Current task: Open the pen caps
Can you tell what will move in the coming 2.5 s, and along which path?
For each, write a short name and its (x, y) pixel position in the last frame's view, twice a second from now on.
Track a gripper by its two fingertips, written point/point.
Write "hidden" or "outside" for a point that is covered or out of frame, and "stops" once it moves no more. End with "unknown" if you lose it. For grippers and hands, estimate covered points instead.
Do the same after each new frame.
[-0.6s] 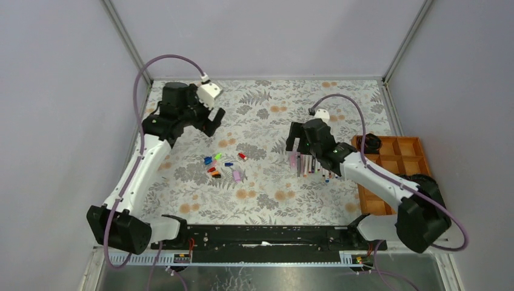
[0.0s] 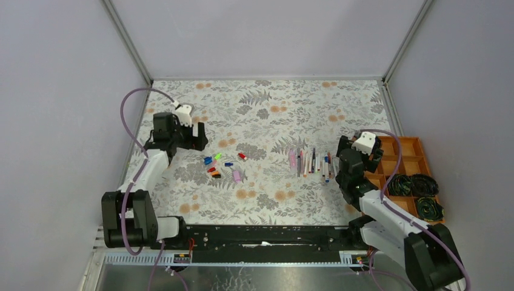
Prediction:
robot's right gripper: (351, 143)/(373, 152) (344, 144)/(365, 151) (344, 139)/(366, 145) (340, 142)/(361, 146) (341, 137)/(362, 142) (341, 137)/(362, 142)

